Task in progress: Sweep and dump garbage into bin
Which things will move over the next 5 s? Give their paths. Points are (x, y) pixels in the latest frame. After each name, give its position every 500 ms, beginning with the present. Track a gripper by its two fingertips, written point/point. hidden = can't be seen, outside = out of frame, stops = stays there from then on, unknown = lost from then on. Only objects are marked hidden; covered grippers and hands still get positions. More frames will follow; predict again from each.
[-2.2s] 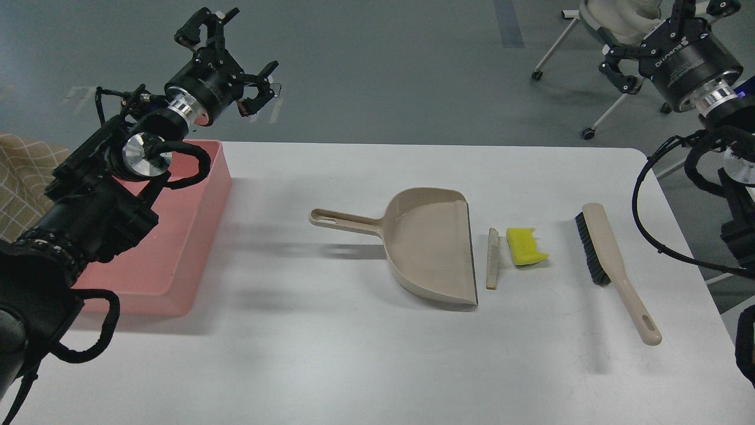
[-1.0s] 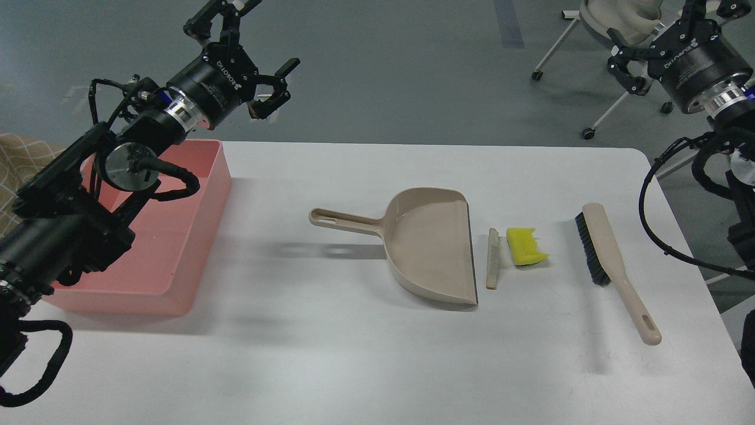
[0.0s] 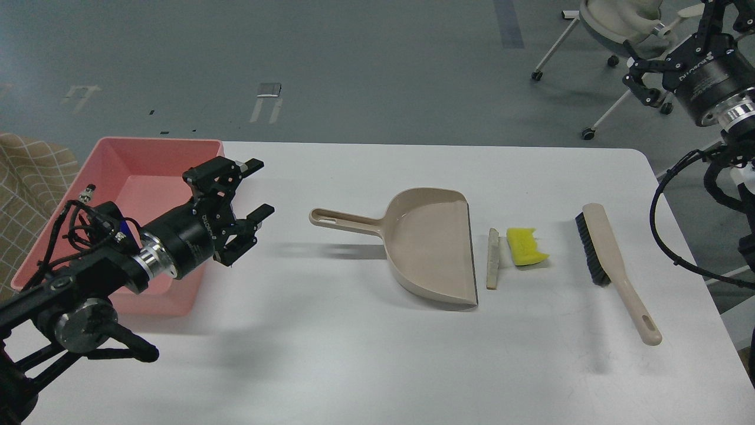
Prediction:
beige dustpan: (415, 241) (415, 241) (415, 241) (415, 241) (415, 241) (415, 241) (415, 241) (415, 240) (416, 240) (419, 240) (419, 226)
robot's left gripper: (262, 174)/(271, 213) (303, 217)/(301, 248) (326, 216)/(321, 238) (336, 211)/(331, 236) (338, 197)/(333, 224) (346, 198)/(341, 225) (346, 200)/(341, 224) (347, 205)/(344, 220) (348, 212)/(345, 226) (352, 211)/(351, 214) (351, 191)/(350, 194)
robot's right gripper: outside/(634, 37) outside/(635, 47) (698, 3)/(638, 55) (698, 5)/(638, 56) (697, 7)/(638, 58) (697, 10)/(638, 61) (696, 16)/(637, 66) (701, 17)/(641, 67) (704, 20)/(644, 68) (707, 25)/(647, 72) (728, 9)/(665, 60)

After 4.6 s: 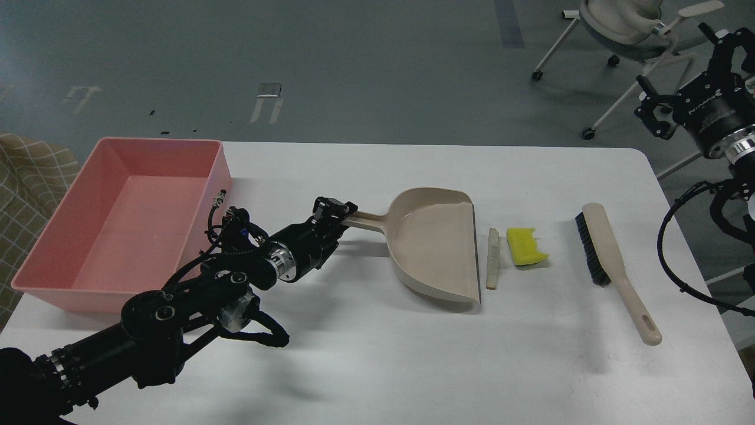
beige dustpan: (419, 240) (419, 224) (418, 210) (410, 210) (406, 223) (406, 239) (410, 245) (416, 243) (412, 245) stops
robot's left gripper: (352, 211)/(352, 214) (350, 190)/(350, 192) (350, 194)/(350, 194) (334, 188)/(334, 188) (338, 197)/(338, 197) (340, 214)/(340, 214) (346, 216)/(346, 216) (350, 218)/(350, 218) (346, 219)/(346, 219) stops
robot's right gripper: (707, 25)/(647, 72) (739, 5)/(675, 56) outside/(741, 23) outside/(747, 49) (711, 100)/(739, 134) (677, 151)/(709, 179) (672, 214)/(707, 235) (638, 255)/(674, 275) (614, 274)/(648, 293) (613, 288)/(643, 303) (617, 293)/(633, 301)

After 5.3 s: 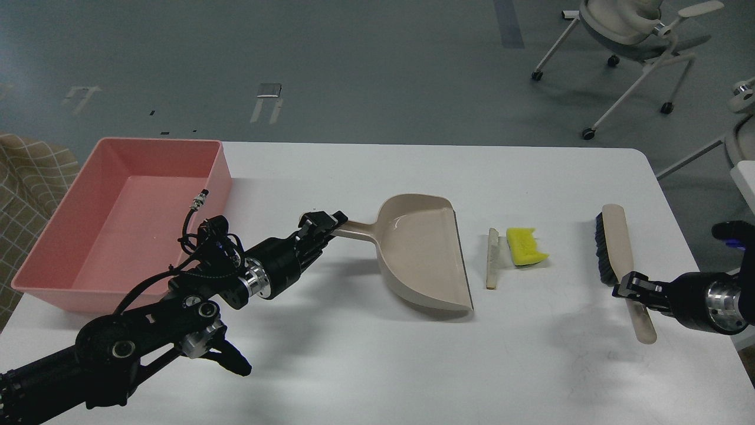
beige dustpan: (407, 248) (407, 247) (408, 247) (407, 247) (402, 244) (403, 240) (403, 233) (402, 229) (401, 228) (402, 226) (397, 217)
beige hand brush: (622, 267) (609, 266) (574, 269) (520, 267) (457, 237) (529, 240) (616, 254) (636, 263) (623, 270) (621, 278) (621, 279)
yellow sponge piece: (525, 247) (525, 247) (525, 247) (485, 241) (415, 225) (418, 225) (421, 221) (420, 218) (419, 217) (420, 214) (415, 207)
triangular bread slice: (493, 259) (493, 259) (493, 259) (462, 253) (398, 248) (398, 243) (399, 237) (399, 234) (398, 232) (399, 230) (393, 222)
robot's left gripper: (341, 221)/(341, 221) (342, 221)/(342, 221) (343, 221)/(343, 221) (342, 221)/(342, 221) (336, 219)/(336, 219) (338, 217)/(338, 217) (335, 209)/(335, 209) (334, 208)/(334, 208) (333, 207)/(333, 207) (334, 205)/(334, 205) (329, 198)/(329, 198)
robot's right gripper: (621, 296)/(621, 296) (610, 296)/(610, 296) (576, 299)/(576, 299) (516, 297)/(516, 297) (459, 269)/(459, 269) (554, 248)/(554, 248) (638, 281)/(638, 281) (636, 294)/(636, 294) (610, 291)/(632, 301) (618, 270)/(665, 292) (636, 148)/(664, 188)

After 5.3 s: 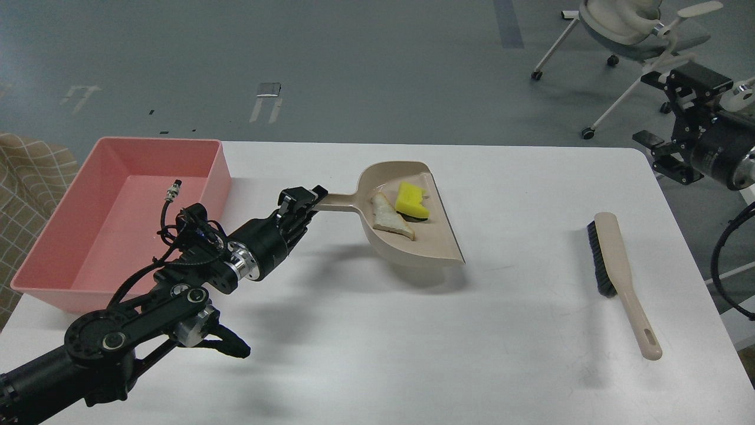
beige dustpan: (393, 211) (383, 180) (343, 142) (275, 116) (204, 125) (135, 147) (87, 188) (76, 196) (72, 164) (79, 93) (121, 53)
yellow sponge piece: (412, 202) (405, 171) (365, 130) (295, 101) (221, 109) (148, 130) (105, 172) (128, 179) (156, 213) (160, 234) (157, 236)
triangular bread slice: (389, 217) (382, 187) (344, 150) (279, 127) (209, 137) (139, 158) (90, 198) (107, 205) (166, 208) (193, 209) (194, 209)
robot's left gripper: (321, 196)/(321, 196) (309, 169)/(309, 169) (263, 138)/(263, 138) (185, 119)/(185, 119) (75, 125)/(75, 125) (31, 163)/(31, 163) outside outside outside outside outside
robot's right gripper: (648, 75)/(637, 131) (628, 53)/(583, 104) (644, 72)/(593, 114) (651, 81)/(601, 123) (661, 95)/(612, 136) (678, 106)/(630, 148) (682, 103)/(633, 145) (688, 96)/(636, 137) (692, 98)/(638, 138) (695, 92)/(640, 132) (697, 58)/(638, 101)

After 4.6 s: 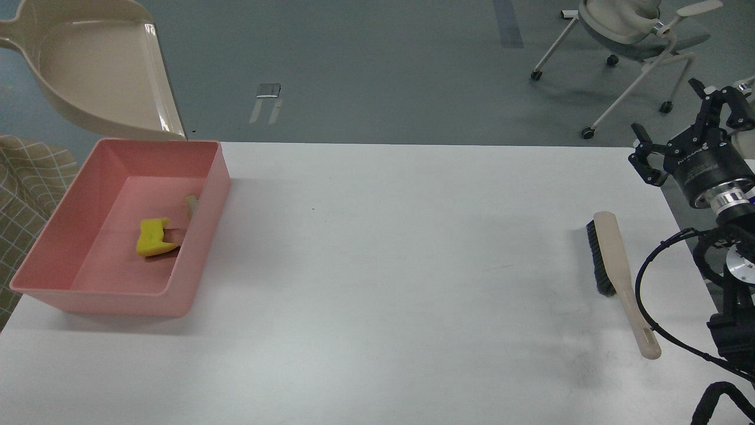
beige dustpan: (83, 64) (138, 48) (285, 75) (318, 134) (349, 192) (367, 226) stops
robot's left gripper: outside (10, 22)/(10, 22) (185, 54)/(185, 54) (292, 128)/(292, 128) (295, 179)/(295, 179) (306, 191)/(300, 207) (286, 183)/(273, 214) (227, 138)/(218, 176) outside/(179, 55) outside/(173, 39) (144, 25)/(200, 66)
robot's right gripper: (699, 73)/(642, 115) (698, 56)/(638, 100) (703, 50)/(642, 94) (704, 11)/(641, 58) (683, 28)/(625, 74) (684, 34)/(625, 78) (683, 39)/(625, 83) (683, 42)/(626, 86) (683, 40)/(625, 84) (693, 15)/(631, 62) (709, 2)/(638, 46)

